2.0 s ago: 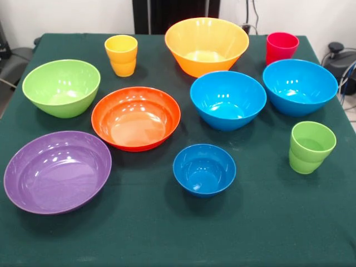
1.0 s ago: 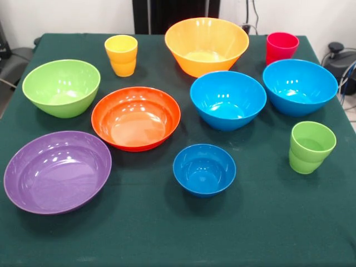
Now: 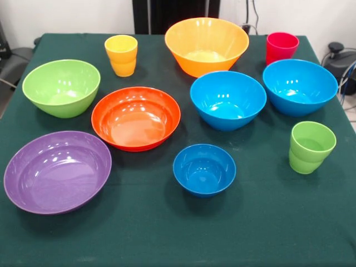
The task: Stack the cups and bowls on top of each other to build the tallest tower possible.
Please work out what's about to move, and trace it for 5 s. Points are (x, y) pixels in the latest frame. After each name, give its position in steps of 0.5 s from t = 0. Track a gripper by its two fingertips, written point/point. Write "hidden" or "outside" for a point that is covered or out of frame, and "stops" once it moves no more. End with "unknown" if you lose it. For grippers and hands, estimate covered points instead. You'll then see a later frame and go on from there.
robot gripper: outside outside (221, 1)/(239, 0) (222, 11)/(241, 10) (223, 20)/(241, 20) (223, 30)/(242, 31) (225, 34)/(244, 35) (229, 34)/(248, 35) (230, 33)/(249, 34) (234, 32)/(254, 34) (239, 32)/(258, 34)

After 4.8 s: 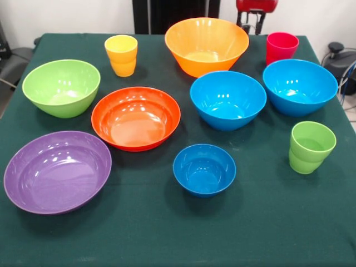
robot gripper: (238, 32)/(258, 34) (240, 31)/(259, 33) (241, 28)/(261, 30) (244, 24)/(264, 24) (241, 21)/(263, 22) (239, 21)/(260, 23) (239, 25)/(261, 27) (238, 30)/(261, 31) (238, 34)/(261, 36) (240, 37)/(263, 40) (239, 34)/(261, 38)

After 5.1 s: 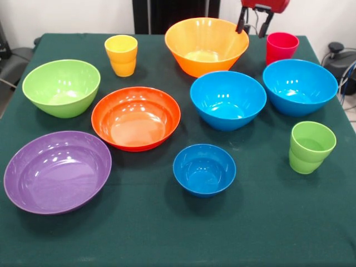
large yellow bowl: (206, 47) (206, 47) (206, 47) (207, 45) (212, 40) (215, 36) (206, 42) stops
robot gripper: (238, 33)/(261, 37) (235, 32)/(258, 37) (230, 34)/(252, 40) (229, 41)/(251, 47) (230, 48)/(252, 54) (229, 52)/(252, 58) (230, 45)/(253, 52) (228, 34)/(253, 41) (227, 31)/(251, 38) (224, 34)/(249, 41) (221, 38)/(245, 46)

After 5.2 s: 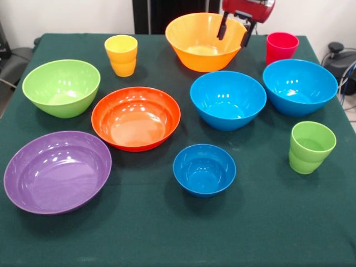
large yellow bowl: (206, 42) (206, 42) (206, 42) (206, 42) (206, 42) (206, 42) (206, 42) (203, 41) (192, 38) (196, 36) (196, 37)
robot gripper: (220, 39)/(244, 47) (216, 46)/(239, 53) (215, 52)/(239, 59) (216, 56)/(240, 62) (217, 56)/(240, 62) (217, 56)/(240, 62) (217, 56)/(240, 62) (219, 56)/(239, 62) (224, 57)/(234, 60) stops

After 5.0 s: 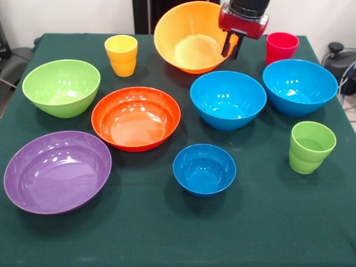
large yellow bowl: (196, 37) (201, 47) (210, 42) (216, 31) (216, 24) (216, 16) (210, 13) (195, 15) (187, 19) (181, 26) (178, 29)
robot gripper: (224, 56)/(234, 59) (231, 47)/(240, 50) (240, 33)/(249, 36) (250, 19)/(258, 21) (251, 9)/(260, 11) (252, 2)/(261, 4) outside outside outside (224, 0)/(235, 2) (217, 1)/(230, 6)

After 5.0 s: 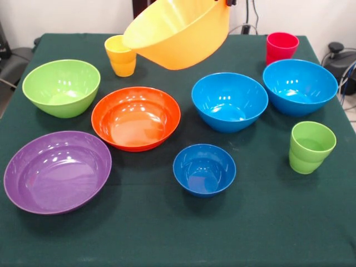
large yellow bowl: (178, 29) (174, 36) (155, 53) (144, 57) (158, 53) (184, 41) (199, 34) (180, 31) (186, 32) (193, 37) (196, 41)
robot gripper: (217, 1)/(230, 6) (213, 9)/(226, 14) (192, 34)/(204, 39) (180, 41)/(192, 46) (199, 34)/(211, 38) (231, 20)/(243, 23) (249, 13)/(260, 14) (228, 13)/(238, 16) (231, 17)/(241, 19) (237, 24)/(246, 27) (239, 31)/(248, 33)

